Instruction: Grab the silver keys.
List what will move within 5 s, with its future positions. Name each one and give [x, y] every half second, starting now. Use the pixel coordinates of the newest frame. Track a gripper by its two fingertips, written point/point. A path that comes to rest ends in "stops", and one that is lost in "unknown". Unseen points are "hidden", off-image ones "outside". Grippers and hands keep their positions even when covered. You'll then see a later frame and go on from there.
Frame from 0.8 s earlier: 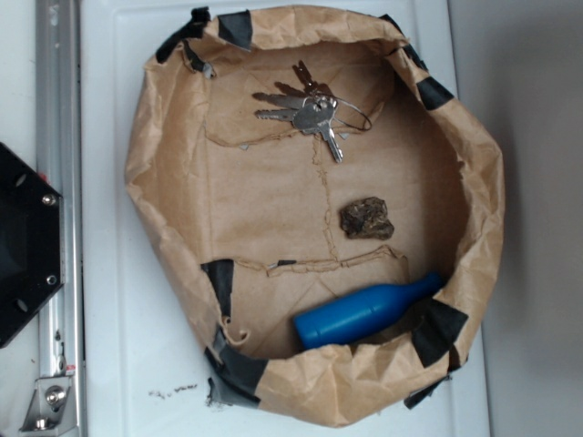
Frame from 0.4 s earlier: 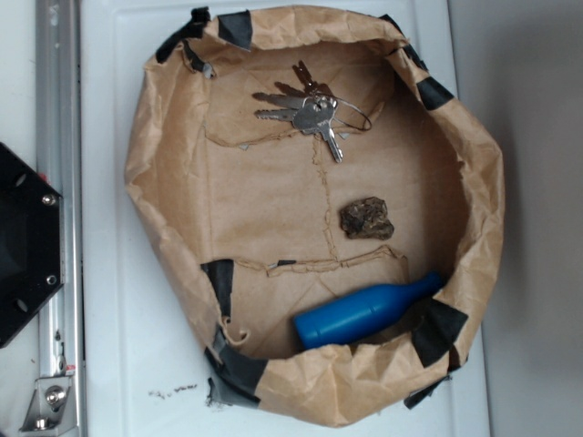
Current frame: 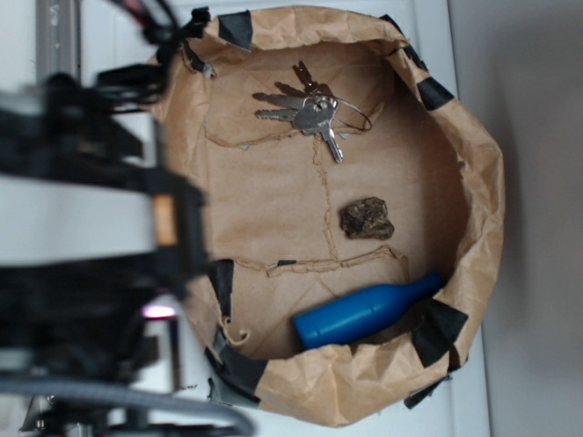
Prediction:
robot's right gripper: [141, 199]/[146, 339] [259, 159]/[254, 278] [306, 133]/[299, 230] [325, 129]/[314, 220] [339, 114]/[335, 204] [339, 114]/[335, 204] [339, 116]/[330, 203] [357, 95]/[334, 177] [348, 72]/[322, 153] [337, 76]/[309, 155] [350, 86]/[330, 162]

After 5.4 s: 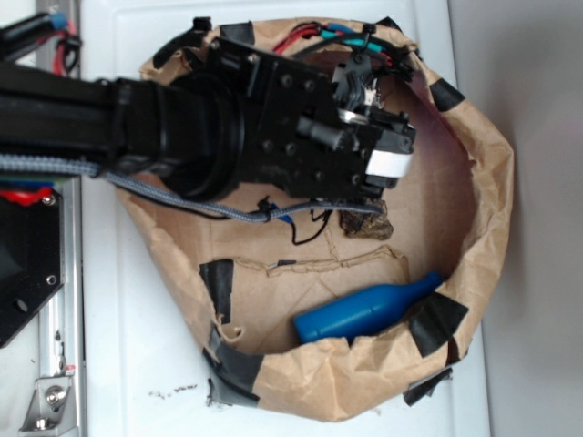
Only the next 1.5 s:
robot's right gripper: [351, 102]/[340, 150] [343, 120]/[338, 140] [324, 113]/[318, 136] [301, 99]/[294, 126]

